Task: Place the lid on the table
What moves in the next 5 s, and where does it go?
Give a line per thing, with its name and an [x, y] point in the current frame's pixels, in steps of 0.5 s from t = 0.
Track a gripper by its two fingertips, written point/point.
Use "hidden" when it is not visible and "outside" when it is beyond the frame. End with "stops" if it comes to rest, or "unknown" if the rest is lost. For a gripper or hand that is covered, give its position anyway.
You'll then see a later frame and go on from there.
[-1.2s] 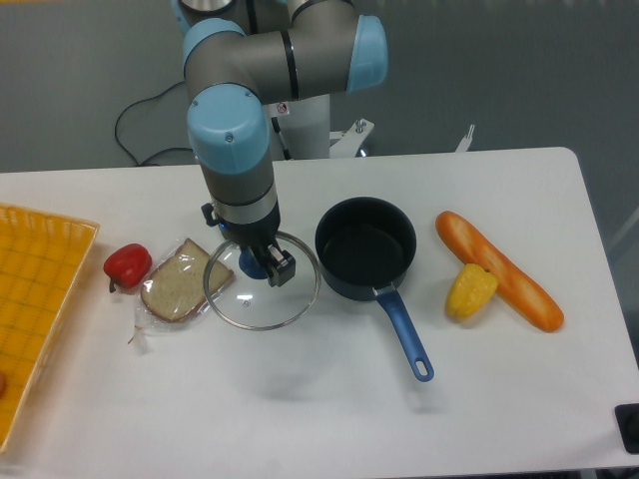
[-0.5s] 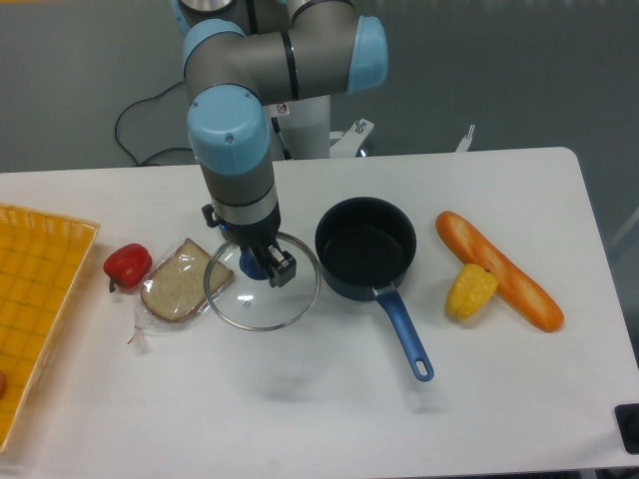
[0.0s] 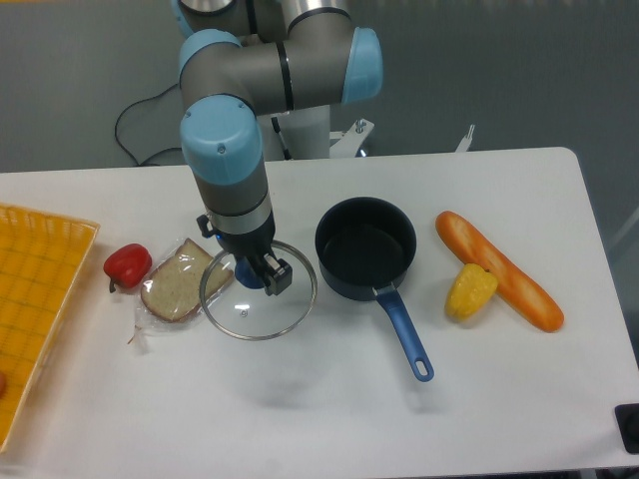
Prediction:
glass lid with blue knob: [258, 289] [255, 298] [261, 319] [270, 331] [280, 344] [281, 349] [277, 351] stops
gripper: [269, 289]/[245, 265] [267, 297]/[243, 273] [270, 318]/[245, 295] [286, 328]/[261, 307] [293, 346]/[267, 325] [293, 351]/[267, 331] [292, 352]/[266, 332] [292, 353]/[264, 333] [292, 354]/[262, 332] [292, 354]/[261, 332] [296, 357]/[257, 329]

